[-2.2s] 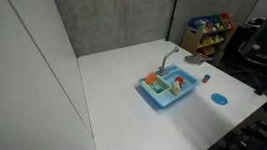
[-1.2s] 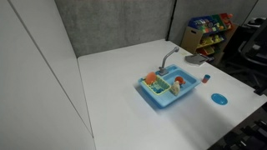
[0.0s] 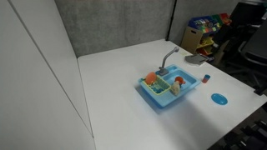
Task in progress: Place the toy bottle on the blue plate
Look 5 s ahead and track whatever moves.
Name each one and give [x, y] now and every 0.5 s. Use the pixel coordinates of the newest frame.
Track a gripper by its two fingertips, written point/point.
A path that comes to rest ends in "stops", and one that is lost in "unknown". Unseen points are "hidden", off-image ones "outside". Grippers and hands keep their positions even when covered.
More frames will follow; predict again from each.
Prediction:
cream toy bottle: [175, 88] [175, 88] [175, 88] [175, 88] [175, 88] [175, 88] [175, 88] [175, 88] [175, 88] [177, 82] [183, 73]
gripper: [226, 51]/[213, 53] [212, 55]/[198, 58] [202, 62]/[189, 67] [195, 68]/[183, 73] [189, 74]/[177, 79] [187, 78]/[175, 82] [184, 80]/[173, 84] [182, 81]/[171, 85] [179, 84]/[175, 86] [179, 79]/[175, 81] [187, 68]/[183, 69]

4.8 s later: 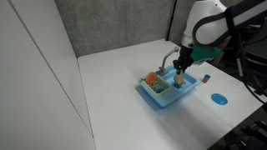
cream toy bottle: [179, 78] [190, 66] [202, 60] [213, 57] [221, 59] [226, 64] [229, 70] [228, 75] [227, 77] [227, 81] [227, 87]
gripper: [183, 72]/[179, 74] [194, 62]/[190, 63] [208, 55]/[203, 56] [219, 53]/[214, 53] [228, 54]/[223, 54] [234, 60]/[229, 59] [235, 67]/[229, 67] [233, 73]/[228, 73] [233, 74]/[227, 73] [233, 79]/[227, 78] [232, 84]/[227, 84]

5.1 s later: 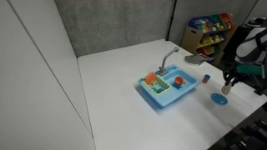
cream toy bottle: [227, 88] [224, 93] [222, 95] stops
gripper: [232, 86]/[226, 85] [229, 91]/[224, 90] [225, 93]/[221, 92] [227, 94]/[219, 93] [231, 91]/[217, 89] [232, 86]/[217, 85] [227, 79]/[212, 80] [222, 72]/[207, 74] [232, 63]/[217, 66] [246, 53]/[232, 56] [255, 41]/[241, 44]

